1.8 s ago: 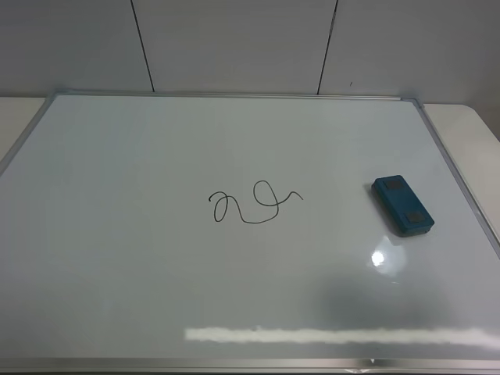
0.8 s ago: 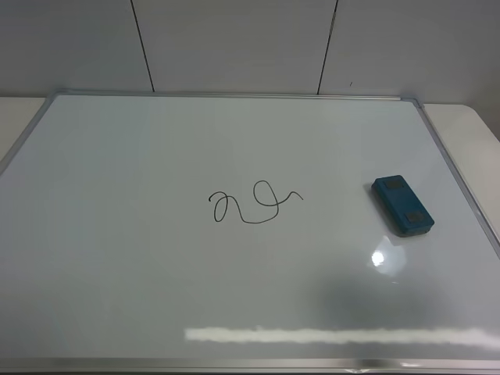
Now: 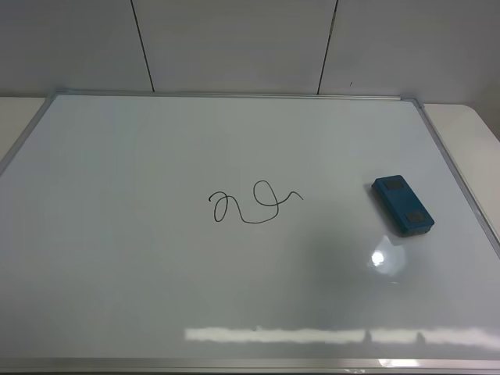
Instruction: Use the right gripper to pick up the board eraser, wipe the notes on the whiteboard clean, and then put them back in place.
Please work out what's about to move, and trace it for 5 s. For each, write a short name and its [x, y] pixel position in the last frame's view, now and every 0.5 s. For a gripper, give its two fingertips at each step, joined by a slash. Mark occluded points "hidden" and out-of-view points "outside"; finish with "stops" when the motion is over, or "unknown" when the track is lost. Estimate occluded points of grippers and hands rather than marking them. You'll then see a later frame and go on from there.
blue board eraser: [402, 205] [402, 205] [402, 205] [402, 205] [402, 205] [402, 205] [402, 205] [404, 205] [408, 205] [401, 206] [373, 197]
black robot gripper: outside outside [439, 182]/[494, 173] [414, 172]/[480, 164] [399, 183]/[460, 175] [386, 198]/[439, 192] [378, 208]/[433, 200] [382, 207]/[428, 199] [392, 206]/[423, 200] [386, 208]/[416, 200] [358, 200]/[386, 188]

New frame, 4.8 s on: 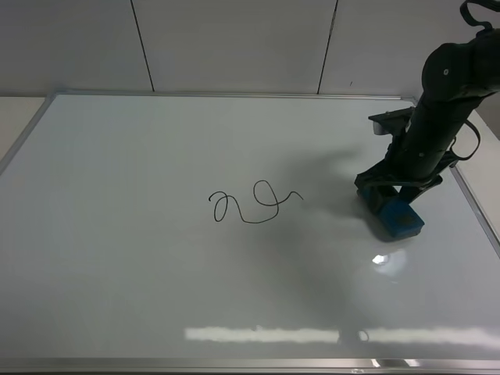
blue board eraser: [390, 209] [347, 180] [309, 170] [260, 178] [232, 205] [235, 207] [238, 209] [251, 204] [278, 191] [292, 184] [249, 199]
black robot gripper: [375, 211]/[404, 201] [333, 185]/[359, 171] [297, 176]/[319, 160] [250, 186]/[268, 168] [223, 216]/[237, 198] [224, 219]/[240, 200] [226, 223]/[243, 203] [239, 217]/[257, 199] [267, 202]/[286, 185] [280, 193]/[300, 177] [239, 212]/[255, 192]

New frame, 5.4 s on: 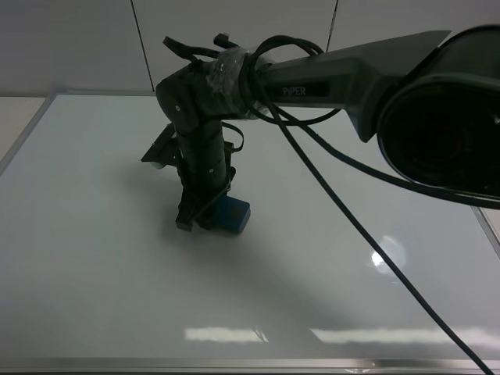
blue board eraser: [216, 212] [193, 233] [224, 201] [238, 187] [236, 188] [216, 196] [201, 199] [195, 191] [224, 166] [229, 161] [247, 136]
black robot gripper: [205, 227]/[220, 205] [184, 250]/[194, 225] [215, 215]/[227, 194] [228, 199]/[242, 180] [225, 201]/[239, 182] [208, 211]/[219, 190] [194, 215]/[203, 192] [187, 206]/[199, 185] [215, 178]/[229, 161] [218, 173]/[234, 155] [231, 149]/[254, 132]

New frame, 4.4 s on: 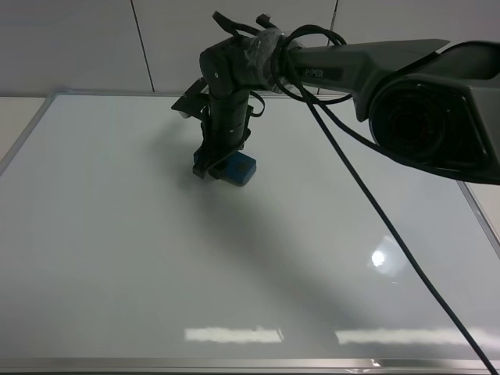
blue board eraser: [225, 166] [243, 141] [277, 129] [335, 142] [393, 174] [400, 191] [391, 194] [382, 197] [374, 197] stops
black robot gripper: [216, 177]/[230, 160] [229, 153]/[250, 137] [258, 141]/[286, 126] [311, 151]/[347, 139] [368, 181]/[409, 172] [377, 195]/[417, 188] [369, 196]/[409, 189] [362, 198]/[401, 191] [354, 199]/[404, 190] [365, 167]/[430, 159] [431, 112]/[484, 108]

